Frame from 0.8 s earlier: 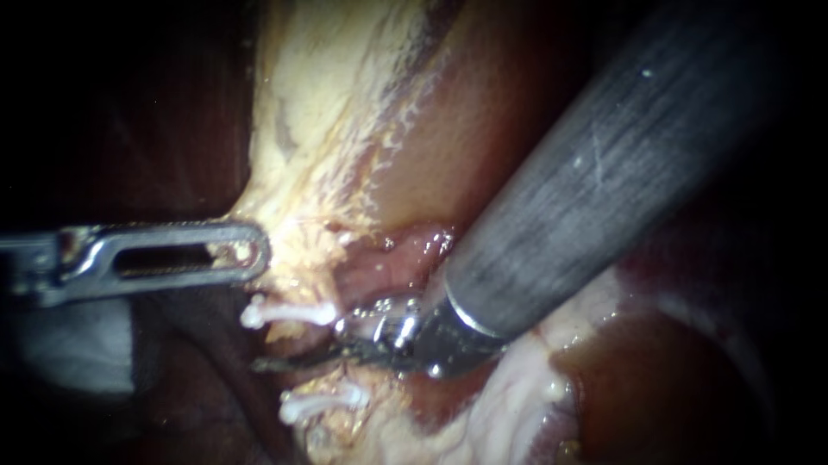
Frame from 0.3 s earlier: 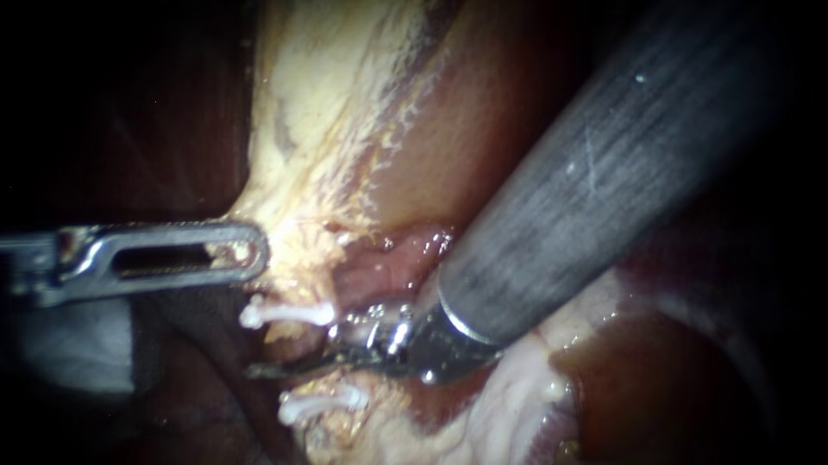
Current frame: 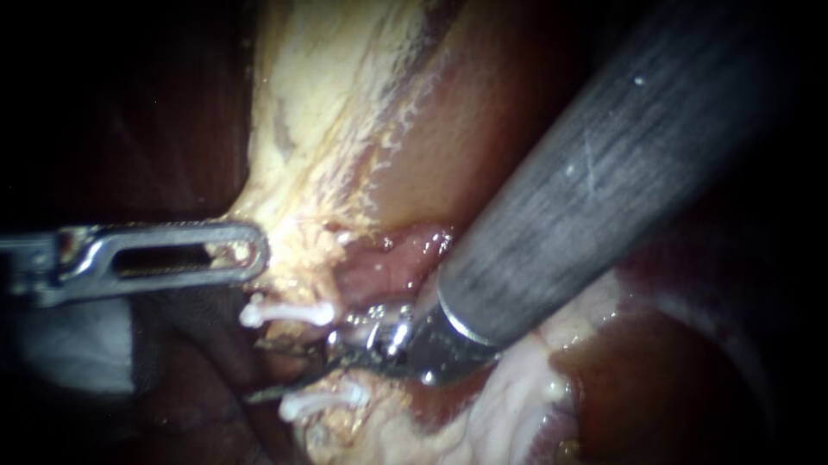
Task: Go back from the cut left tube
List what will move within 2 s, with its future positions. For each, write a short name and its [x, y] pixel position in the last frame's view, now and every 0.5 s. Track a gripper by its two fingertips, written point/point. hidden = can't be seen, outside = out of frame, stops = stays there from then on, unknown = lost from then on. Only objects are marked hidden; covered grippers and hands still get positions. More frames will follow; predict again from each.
left gripper (fenestrated forceps): [267, 253]/[259, 245] [264, 253]/[256, 245] [263, 250]/[255, 243] [267, 249]/[259, 242] [283, 251]/[274, 243]
right gripper (curved scissors): [256, 342]/[245, 398] [270, 373]/[269, 435] [386, 320]/[398, 397] [488, 270]/[510, 360] [524, 242]/[543, 332]

